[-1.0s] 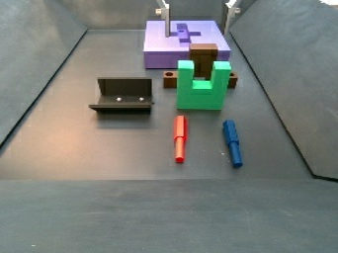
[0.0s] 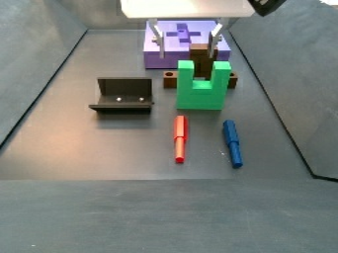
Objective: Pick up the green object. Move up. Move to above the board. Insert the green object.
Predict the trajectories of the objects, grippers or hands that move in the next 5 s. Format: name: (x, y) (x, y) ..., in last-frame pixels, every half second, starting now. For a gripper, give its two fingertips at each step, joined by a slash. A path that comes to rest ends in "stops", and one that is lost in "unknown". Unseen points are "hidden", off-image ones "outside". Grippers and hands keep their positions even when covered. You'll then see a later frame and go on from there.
green U-shaped block: (202, 87) (202, 87) (202, 87) (198, 85) (202, 86) (201, 85) (201, 83) (210, 33) (211, 6) hidden hidden
gripper: (162, 55)/(207, 55) (154, 63)/(197, 63) (157, 75)/(197, 74) (169, 80)/(187, 79) (173, 80)/(191, 79) (173, 79)/(190, 79) (173, 76)/(190, 76) (175, 25)/(197, 25) outside outside outside

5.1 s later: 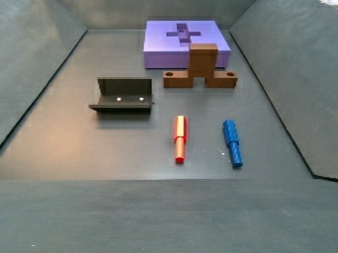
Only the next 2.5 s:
green U-shaped block: hidden hidden (183, 5) (181, 15) (185, 18) (184, 26)
gripper: outside outside outside (161, 10)/(174, 10) (165, 12)/(178, 11) (165, 21)/(178, 21)

